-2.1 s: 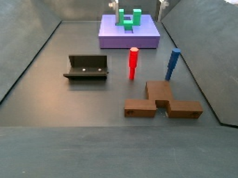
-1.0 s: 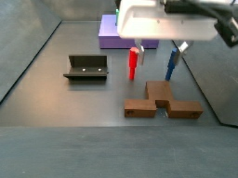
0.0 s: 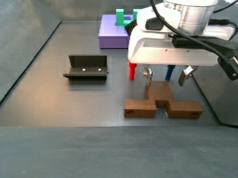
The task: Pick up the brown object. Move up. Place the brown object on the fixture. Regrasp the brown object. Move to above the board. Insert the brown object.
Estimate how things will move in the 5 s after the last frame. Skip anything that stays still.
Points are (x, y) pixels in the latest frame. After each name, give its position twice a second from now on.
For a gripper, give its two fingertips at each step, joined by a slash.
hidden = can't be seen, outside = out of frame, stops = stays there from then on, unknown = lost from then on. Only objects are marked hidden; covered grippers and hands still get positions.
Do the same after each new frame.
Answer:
brown T-shaped block: (162, 102) (162, 102) (162, 102) (162, 102) (162, 102) (162, 102) (163, 102) (165, 102) (168, 102) (167, 101) (174, 87)
gripper: (148, 82)/(178, 84) (144, 80)/(175, 83) (142, 83)/(172, 85) (142, 87)/(171, 88) (142, 89)/(171, 90) (143, 89)/(172, 91) (148, 89)/(167, 90) (152, 89)/(165, 90) (154, 88)/(167, 89) (154, 87)/(167, 87) (157, 74)/(171, 74)

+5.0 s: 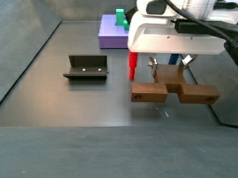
brown T-shaped block: (174, 87) (160, 77) (141, 66) (124, 60) (110, 55) (101, 52) (93, 50) (87, 46) (81, 49) (81, 55) (81, 61)
gripper: (157, 74)/(171, 74) (146, 63)/(162, 64) (132, 49)/(148, 51) (118, 42)/(134, 45) (105, 34)/(121, 37) (95, 27)/(111, 30) (87, 23)/(103, 26) (80, 19)/(95, 22) (73, 26)/(88, 29) (73, 36)/(86, 38) (77, 43)/(89, 44)

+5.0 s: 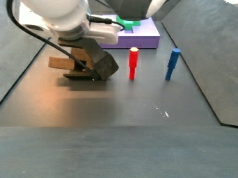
gripper: (77, 43)/(89, 44) (73, 46)/(94, 48) (69, 38)/(96, 41) (59, 23)/(89, 27) (57, 22)/(87, 27) (61, 24)/(89, 29) (61, 32)/(90, 34) (65, 37)/(93, 39) (68, 40)/(96, 42) (72, 45)/(99, 47) (74, 49)/(101, 51)

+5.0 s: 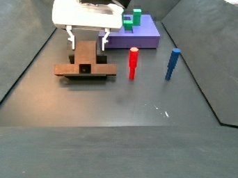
brown T-shaped block: (86, 62) (86, 62) (86, 62) (85, 62) (85, 61) (85, 60) (83, 46) (79, 24) (74, 1) hidden hidden
gripper: (74, 49)/(101, 51) (73, 47)/(99, 50) (73, 49)/(100, 51) (72, 48)/(99, 51) (79, 49)/(91, 50) (80, 48)/(92, 49) (79, 46)/(92, 47) (73, 21)/(87, 22) outside outside outside

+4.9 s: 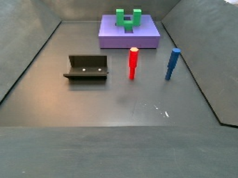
brown T-shaped block: hidden hidden hidden hidden hidden (135, 0) (134, 0) (131, 3) (132, 7) (130, 11) (128, 14)

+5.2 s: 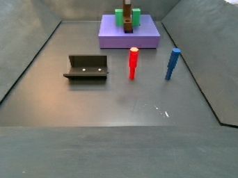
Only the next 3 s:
brown T-shaped block: (127, 15) (129, 16) (131, 17) (131, 17) (130, 17) (129, 19) (129, 21)
gripper: outside/(126, 1) outside/(128, 2) (130, 2)/(131, 5) (129, 1)/(130, 4) (129, 2)/(130, 4) (127, 2)/(128, 6) (129, 7)/(129, 10)

